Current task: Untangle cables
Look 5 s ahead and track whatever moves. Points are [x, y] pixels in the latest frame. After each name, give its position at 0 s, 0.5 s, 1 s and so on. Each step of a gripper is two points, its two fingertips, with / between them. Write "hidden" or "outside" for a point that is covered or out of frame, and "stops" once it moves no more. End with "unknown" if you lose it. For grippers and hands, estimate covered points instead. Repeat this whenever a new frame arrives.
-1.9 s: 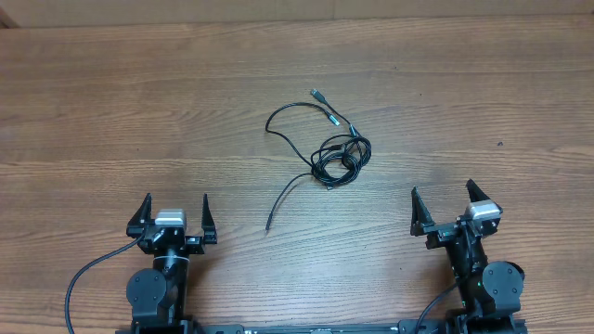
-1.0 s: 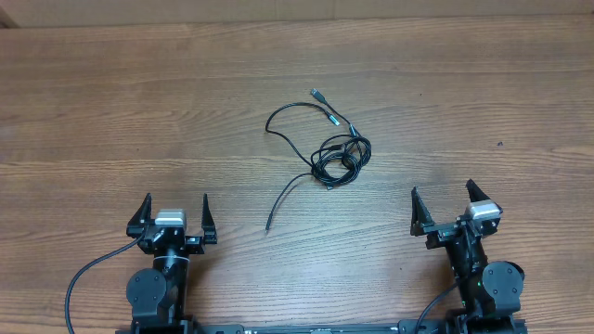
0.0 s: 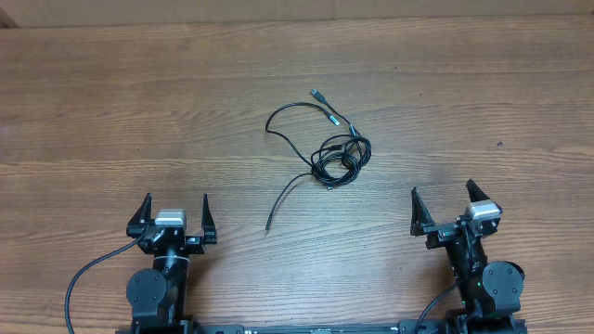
robot's left gripper: [152, 196]/[204, 196] [153, 196]/[204, 196] [156, 204]/[206, 204] [156, 214]/[207, 214] [162, 199]/[212, 201] [218, 165]/[264, 185] [251, 177]/[292, 195] [255, 183]/[295, 198] [256, 182]/[296, 197] stops

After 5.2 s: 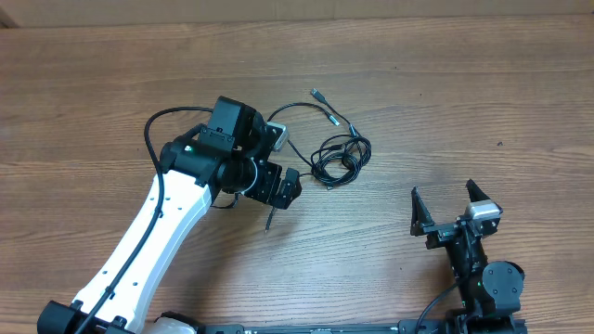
tangled black cables: [330, 154] [330, 154] [330, 154] [330, 154] [330, 154] [330, 154] [330, 154] [330, 154] [330, 154] [330, 158] [318, 144]
robot's left gripper: [257, 178]/[298, 191] [269, 161]/[309, 172] [282, 145]/[324, 152] [292, 142]/[330, 151] [309, 145]/[345, 161] [311, 156]/[344, 172] [315, 156]/[341, 168] [313, 153]/[333, 163] [317, 161]/[330, 168] [323, 182]/[323, 182] [312, 145]/[312, 145]
robot's right gripper: [416, 191]/[466, 182] [416, 191]/[466, 182] [418, 190]/[468, 182] [422, 189]/[472, 183] [422, 189]/[472, 183] [419, 190]/[469, 182] [408, 195]/[456, 181] [408, 195]/[456, 181] [409, 195]/[455, 181] [424, 191]/[429, 189] [396, 203]/[434, 187]

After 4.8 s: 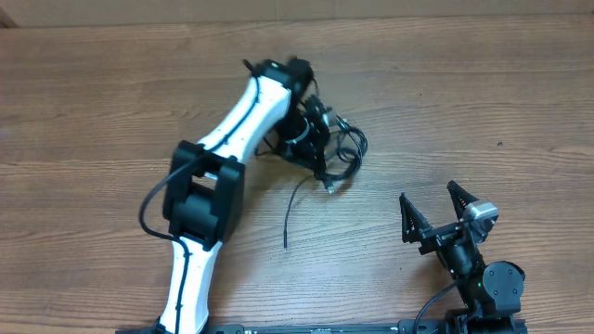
tangled black cables: [328, 156] [303, 127] [306, 134] [315, 143] [324, 151] [329, 157] [334, 162] [327, 163] [331, 162] [336, 163] [346, 169]
robot's left gripper: [321, 167]/[322, 167] [305, 137]/[305, 137] [309, 141]/[309, 141] [312, 150]/[312, 150] [321, 156]/[322, 157] [324, 158]/[324, 158] [335, 164]/[335, 164] [318, 164]/[318, 164] [320, 159]/[320, 159] [331, 165]/[331, 166] [341, 174]/[341, 174]
robot's right gripper: [404, 196]/[447, 183] [392, 211]/[427, 198] [383, 189]/[416, 181] [356, 172]/[370, 165] [358, 158]/[372, 150] [361, 153]/[374, 151] [362, 153]/[374, 151] [365, 146]/[391, 145] [365, 157]/[396, 156] [376, 160]/[406, 155] [376, 164]/[407, 157]

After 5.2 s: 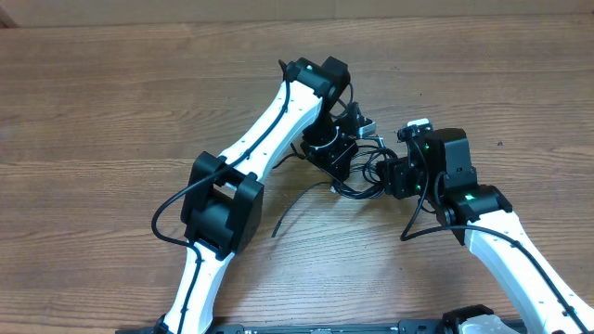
tangled black cables: [351, 173] [354, 174] [358, 176] [358, 176] [354, 172] [345, 159] [344, 156] [353, 169] [352, 166] [362, 168] [362, 171]
robot's left gripper: [345, 177]/[346, 177] [357, 179]/[357, 180] [361, 181]/[361, 181] [364, 180]/[364, 180] [363, 168]/[363, 168] [340, 145]/[340, 145] [352, 150]/[352, 150] [357, 162]/[357, 162] [356, 157]/[356, 157] [368, 158]/[368, 158] [368, 163]/[368, 163]
robot's right gripper: [380, 166]/[407, 159] [386, 166]/[403, 161] [392, 165]/[402, 162] [395, 169]/[395, 169] [394, 178]/[394, 178] [392, 170]/[392, 170] [395, 168]/[413, 163] [393, 174]/[412, 171] [391, 178]/[409, 174] [388, 172]/[402, 169] [388, 173]/[401, 170]

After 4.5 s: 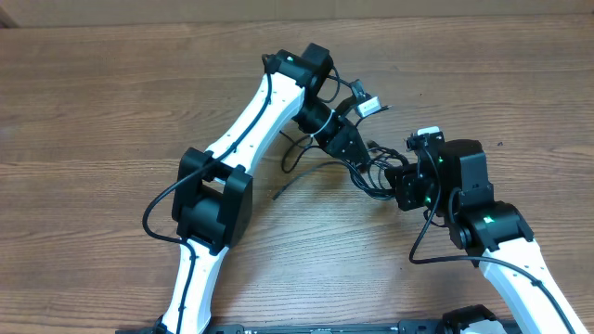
tangled black cables: [362, 168] [362, 171] [364, 173] [363, 168] [364, 165] [367, 166] [367, 167] [360, 167] [350, 165] [340, 163] [336, 162]
robot's left gripper: [368, 158]/[368, 158] [368, 163]/[368, 163] [368, 164]/[368, 164] [372, 157]/[372, 157] [374, 149]/[374, 149] [384, 144]/[384, 145] [384, 144]/[384, 144] [366, 148]/[367, 148] [363, 146]/[363, 146] [343, 145]/[343, 145] [340, 147]/[340, 147]
robot's right gripper: [388, 172]/[402, 169] [388, 173]/[401, 170] [393, 173]/[406, 171] [393, 175]/[405, 173] [389, 177]/[401, 175] [386, 173]/[401, 172] [391, 171]/[392, 171] [392, 177]/[392, 177] [372, 178]/[412, 175] stops

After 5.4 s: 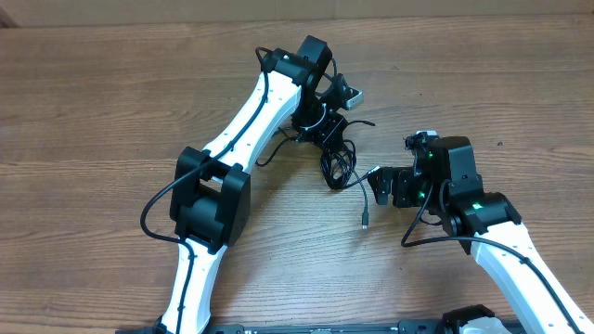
tangled black cables: [336, 162] [336, 161] [321, 153] [317, 133] [320, 124] [305, 131] [296, 146] [297, 151] [300, 157] [305, 165] [314, 173]
robot's left gripper: [340, 146]/[341, 147] [341, 145]/[341, 145] [328, 149]/[328, 149] [315, 110]/[315, 110] [315, 98]/[315, 98] [294, 111]/[294, 110] [296, 120]/[296, 120] [300, 124]/[300, 124] [305, 131]/[305, 131] [296, 139]/[299, 135] [254, 133]/[262, 126]
robot's right gripper: [372, 178]/[412, 175] [372, 178]/[412, 175] [372, 178]/[412, 175] [371, 178]/[412, 175] [363, 159]/[402, 153] [348, 169]/[375, 153] [342, 168]/[362, 140] [327, 180]/[341, 153] [329, 170]/[338, 154] [336, 168]/[336, 168] [347, 171]/[347, 171]

